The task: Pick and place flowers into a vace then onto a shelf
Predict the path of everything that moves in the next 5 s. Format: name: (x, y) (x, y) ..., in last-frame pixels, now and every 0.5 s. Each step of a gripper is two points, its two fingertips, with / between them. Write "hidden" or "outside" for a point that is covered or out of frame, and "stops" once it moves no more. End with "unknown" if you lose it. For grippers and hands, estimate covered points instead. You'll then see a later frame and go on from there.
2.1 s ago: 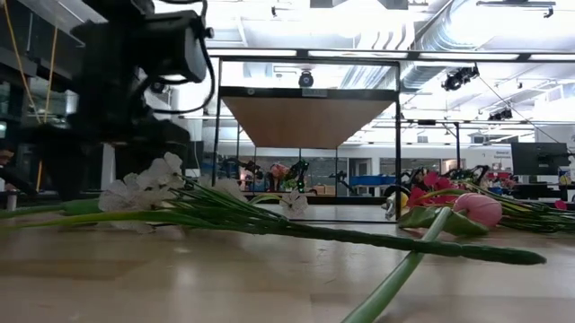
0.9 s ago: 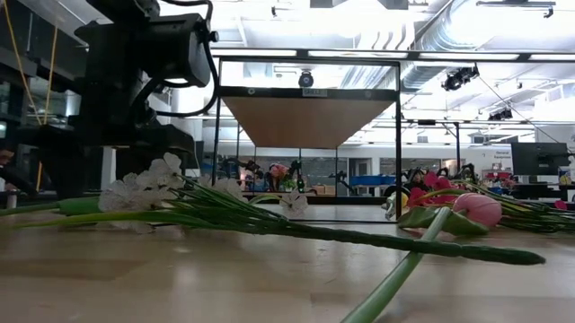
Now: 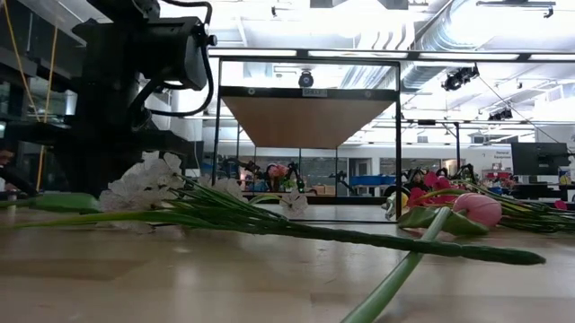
dark pink tulip with green stem: (59, 204) (63, 198) (123, 124) (185, 41) (199, 5) hidden hidden hidden hidden hidden hidden
left gripper: (99, 210)/(113, 210) (110, 200)/(119, 200) (154, 118)/(159, 117) (178, 64)/(181, 63) outside outside outside outside outside outside outside

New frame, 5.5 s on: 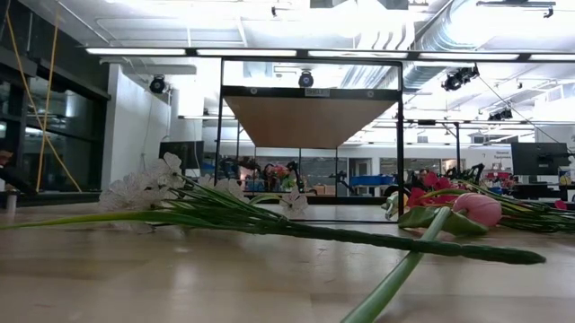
dark pink tulip with green stem: hidden hidden hidden hidden hidden hidden (367, 2) (365, 2) (355, 4) (361, 3) hidden

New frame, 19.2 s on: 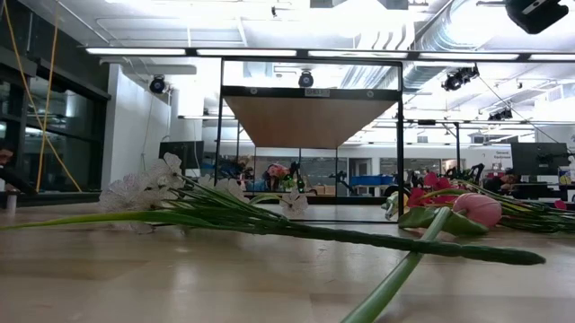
right gripper: outside outside outside outside outside outside outside outside (385, 37)/(396, 43) (390, 68)/(402, 74) (398, 87)/(411, 92)

